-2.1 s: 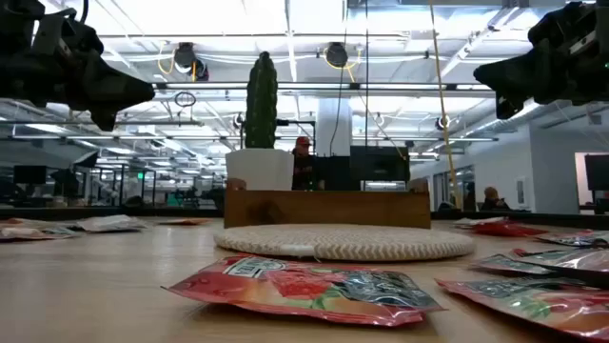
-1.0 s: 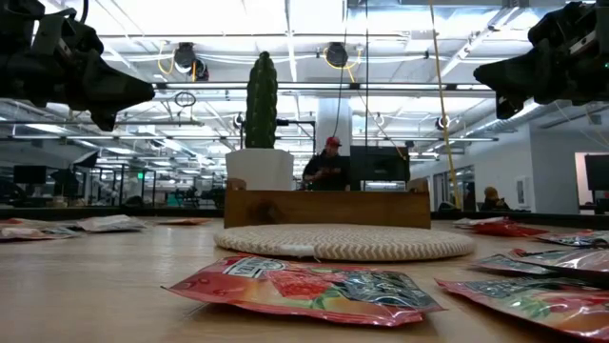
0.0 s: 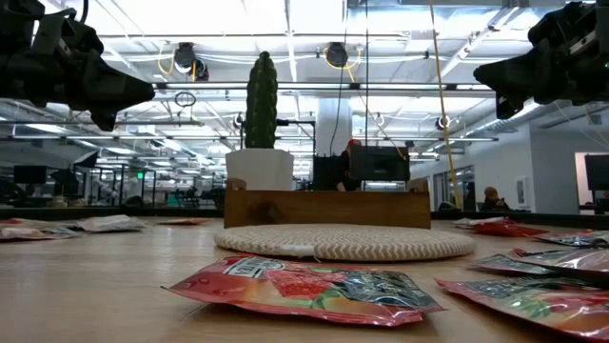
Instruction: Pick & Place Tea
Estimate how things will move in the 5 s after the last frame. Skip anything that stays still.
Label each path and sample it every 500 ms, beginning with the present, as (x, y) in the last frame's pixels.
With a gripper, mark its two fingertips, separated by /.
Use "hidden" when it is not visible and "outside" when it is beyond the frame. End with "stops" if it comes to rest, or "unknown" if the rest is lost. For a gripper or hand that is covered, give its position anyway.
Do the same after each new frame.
red tea packet with dark label: (480, 222) (480, 222) (480, 222) (480, 222) (480, 222) (480, 222) (480, 222) (480, 222) (479, 220) (453, 183) (420, 139)
robot's right gripper: (470, 90)/(470, 90) (470, 90)/(470, 90) (470, 78)/(470, 78) (459, 147)/(461, 147) (463, 184)/(478, 182) (478, 211)/(497, 210) (484, 226)/(503, 224) (473, 232)/(490, 231) (479, 230)/(487, 230) (467, 206)/(467, 206) (417, 140)/(417, 140)

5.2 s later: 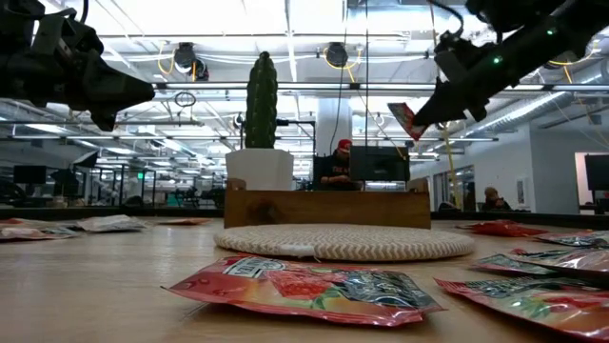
red tea packet with dark label: (407, 121) (385, 138) (365, 155) (359, 166) (364, 175) hidden hidden hidden hidden hidden hidden
robot's right gripper: (407, 126)/(407, 126) (383, 133)/(383, 133) (366, 166)/(366, 166) (368, 176)/(368, 176) (364, 177)/(371, 172) (350, 130)/(352, 126) (360, 152)/(354, 150) (353, 189)/(346, 187) (349, 188)/(342, 187) stops

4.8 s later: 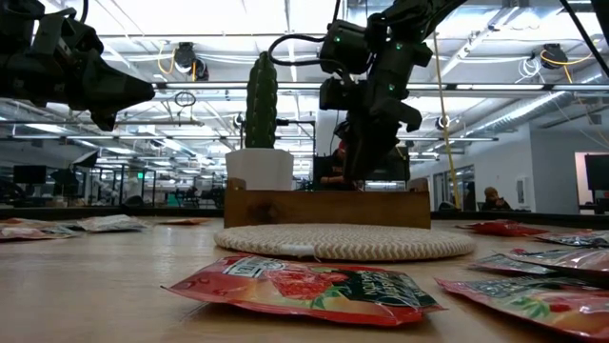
robot's right gripper: (347, 186)/(340, 186) (351, 188)/(343, 188) (359, 201)/(350, 200) (350, 198)/(343, 197) (347, 196)/(340, 195) (343, 183)/(339, 183) (340, 182)/(336, 181) (340, 192)/(334, 191) (345, 195)/(340, 194) (341, 194)/(340, 193) (338, 189)/(338, 189)

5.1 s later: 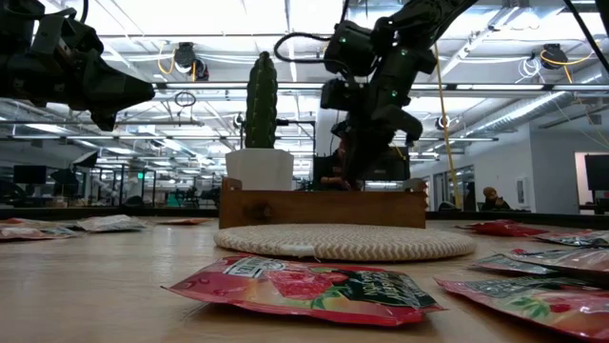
red tea packet with dark label: (353, 196) (353, 185) (356, 177) (364, 179) (364, 179) (364, 179) (364, 181) (362, 179) (357, 169) (360, 171) (364, 173)
robot's right gripper: (334, 184)/(334, 184) (339, 171)/(339, 171) (345, 158)/(345, 158) (366, 150)/(366, 150) (363, 123)/(362, 121) (357, 165)/(353, 165) (350, 165)/(346, 167) (346, 170)/(346, 170) (352, 144)/(352, 144) (381, 138)/(381, 138) (378, 155)/(378, 155)

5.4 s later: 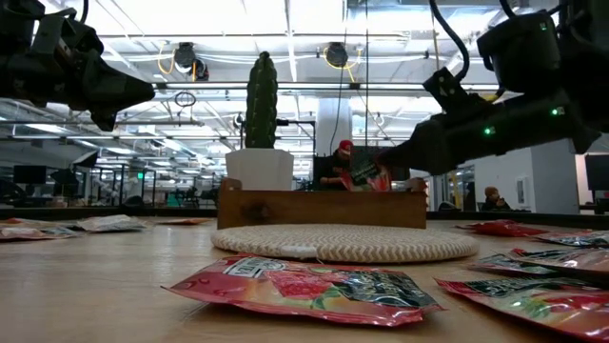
red tea packet with dark label: (366, 174) (369, 178) (382, 188) (383, 188) (388, 189) stops
wooden box: (322, 209) (320, 209) (320, 209) (321, 209) (330, 209) (336, 209) stops
robot's right gripper: (374, 164)/(374, 164) (374, 165)/(374, 165) (374, 140)/(381, 138) (357, 145)/(357, 145) (368, 215)/(368, 215) (379, 225)/(379, 225) (373, 210)/(373, 210) (371, 204)/(371, 204) (429, 158)/(429, 157) (454, 201)/(467, 199) (477, 238)/(494, 233)

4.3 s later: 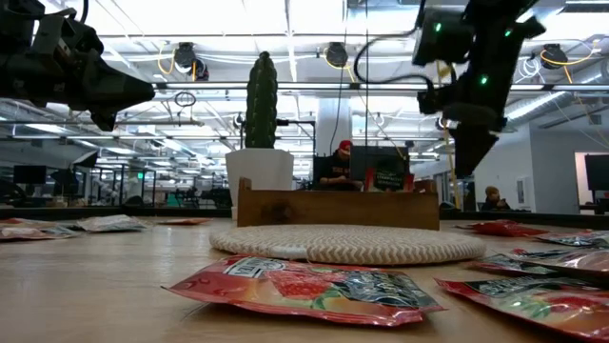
red tea packet: (497, 228) (497, 228) (500, 226) (503, 224) (506, 224) (509, 225) (504, 224) (494, 220) (479, 200) (442, 144) (407, 154)
robot's right gripper: (452, 188)/(458, 186) (464, 223)/(480, 219) (508, 255)/(524, 249) (508, 249)/(509, 248) (477, 218)/(477, 218) (507, 230)/(520, 223) (505, 243)/(521, 237) (513, 241)/(515, 239) (482, 211)/(482, 211) (437, 156)/(437, 156) (403, 172)/(403, 172)

